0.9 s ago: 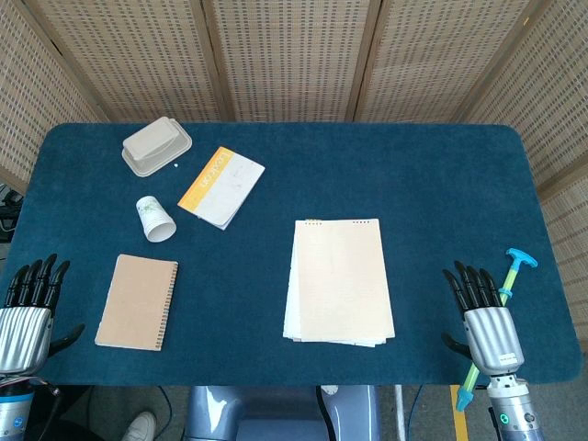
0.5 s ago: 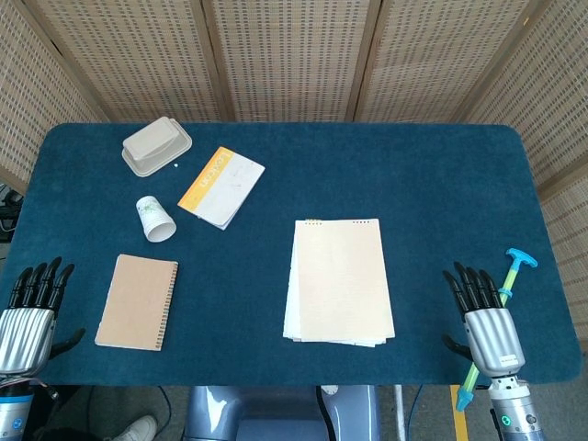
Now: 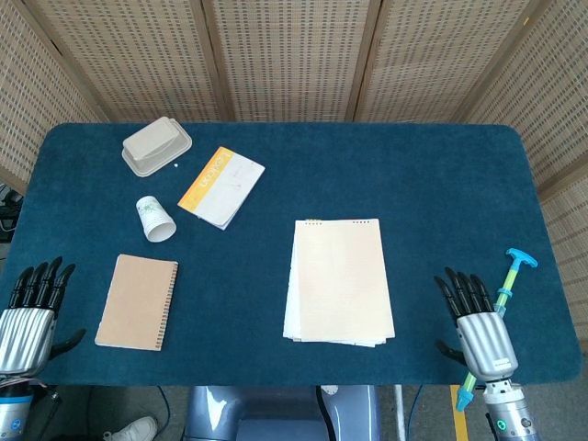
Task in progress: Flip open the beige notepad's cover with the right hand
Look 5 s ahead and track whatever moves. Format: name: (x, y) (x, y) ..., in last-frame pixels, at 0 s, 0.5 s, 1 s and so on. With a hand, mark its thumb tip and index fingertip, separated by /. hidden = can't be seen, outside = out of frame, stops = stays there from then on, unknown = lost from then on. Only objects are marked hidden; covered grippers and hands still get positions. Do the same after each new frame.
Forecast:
beige notepad: (339, 281) (339, 281) (339, 281) (339, 281) (339, 281) (339, 281) (337, 272) (333, 259) (329, 248) (326, 243) (323, 243)
right robot hand: (436, 342)/(435, 277) (412, 352)/(404, 289) (365, 358)/(350, 302) (360, 345)/(349, 295) (358, 343)/(347, 295) (356, 343)/(346, 295) (356, 332)/(345, 289) (352, 314)/(341, 277) (349, 296)/(338, 258) (344, 282)/(332, 243) (343, 268)/(334, 249)

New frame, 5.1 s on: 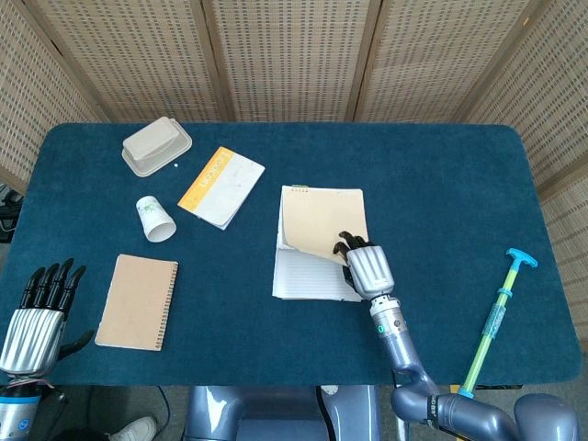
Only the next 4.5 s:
beige notepad: (322, 243) (326, 258) (347, 291) (361, 320) (369, 332) (364, 323) (361, 306) (359, 287) (356, 281) (355, 273)
right robot hand: (344, 266)/(334, 251) (351, 273)/(341, 258) (379, 303)/(366, 289) (395, 339)/(381, 323) (403, 351)/(388, 333) (395, 303)/(382, 284) (383, 249)/(373, 232) (376, 205)/(367, 189) (371, 197)/(363, 174) (372, 209)/(363, 158)

